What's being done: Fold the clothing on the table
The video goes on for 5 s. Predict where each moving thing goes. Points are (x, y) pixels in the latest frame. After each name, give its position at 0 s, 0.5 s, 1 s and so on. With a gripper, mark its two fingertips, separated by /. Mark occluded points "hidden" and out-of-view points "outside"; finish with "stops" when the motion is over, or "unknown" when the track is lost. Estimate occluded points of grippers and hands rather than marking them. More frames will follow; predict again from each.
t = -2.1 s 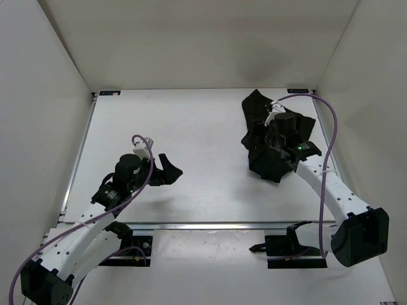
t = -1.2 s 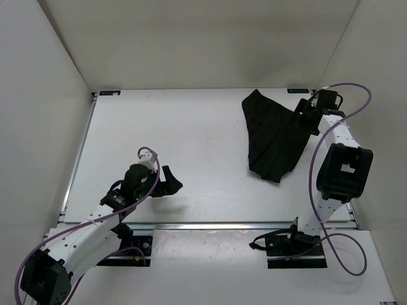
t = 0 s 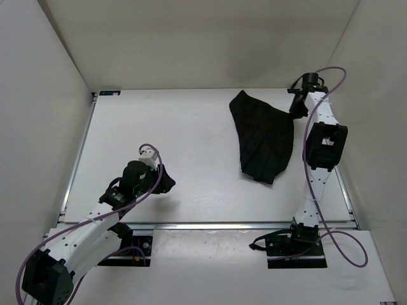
black pleated skirt: (263, 136) (248, 156) (258, 174) (258, 175) (258, 175) (257, 175) (244, 172) (223, 144) (207, 126) (218, 105) (230, 151)
left gripper: (176, 183)/(163, 165) (182, 156)/(165, 140) (202, 150)/(191, 128) (212, 144)/(210, 129) (213, 145)/(216, 140) (216, 148)/(217, 145) (193, 120)/(194, 117) (170, 99)/(170, 95) (167, 88)/(167, 84) (162, 120)/(164, 117) (171, 181)/(177, 176)
right gripper: (291, 117)/(289, 114) (262, 143)/(263, 139) (278, 175)/(279, 171) (276, 175)/(278, 171) (276, 175)/(277, 170) (276, 173)/(277, 168) (275, 155)/(276, 151) (277, 128)/(278, 125) (253, 102)/(254, 99) (260, 121)/(263, 111) (266, 187)/(270, 163)

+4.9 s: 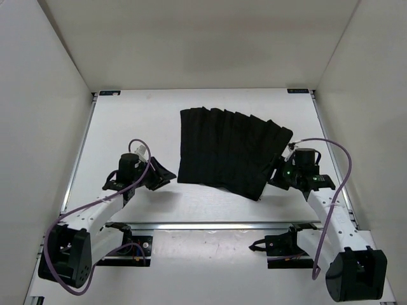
black pleated skirt: (230, 151) (230, 151) (231, 151) (215, 152) (212, 156) (210, 150) (209, 144) (211, 144) (217, 148) (219, 162) (211, 166)
left gripper: (170, 182)/(177, 176) (174, 180)/(178, 174) (180, 174)/(182, 171) (167, 172)/(168, 169) (164, 173)/(166, 168) (162, 158)/(167, 151) (160, 146)/(167, 137) (163, 154)/(166, 147) (174, 161)/(176, 156) (194, 183)/(195, 180) (191, 187)/(192, 184)
right gripper: (267, 183)/(275, 155) (265, 198)/(255, 188) (258, 193)/(256, 190) (254, 178)/(253, 175) (256, 180)/(253, 176) (259, 174)/(254, 167) (261, 169)/(254, 159) (254, 169)/(249, 160) (255, 159)/(254, 155) (234, 139)/(233, 136) (207, 165)/(205, 162)

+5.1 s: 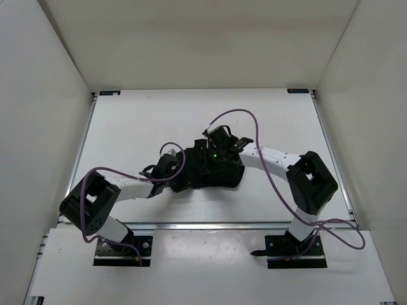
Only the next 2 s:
left gripper: (189, 187)/(191, 184) (188, 187)/(190, 184) (183, 186)/(183, 182) (179, 176)/(167, 163) (175, 166)/(152, 144)
right gripper: (202, 171)/(200, 167) (190, 170)/(189, 166) (203, 157)/(205, 133) (200, 162)/(203, 137) (197, 167)/(202, 142)

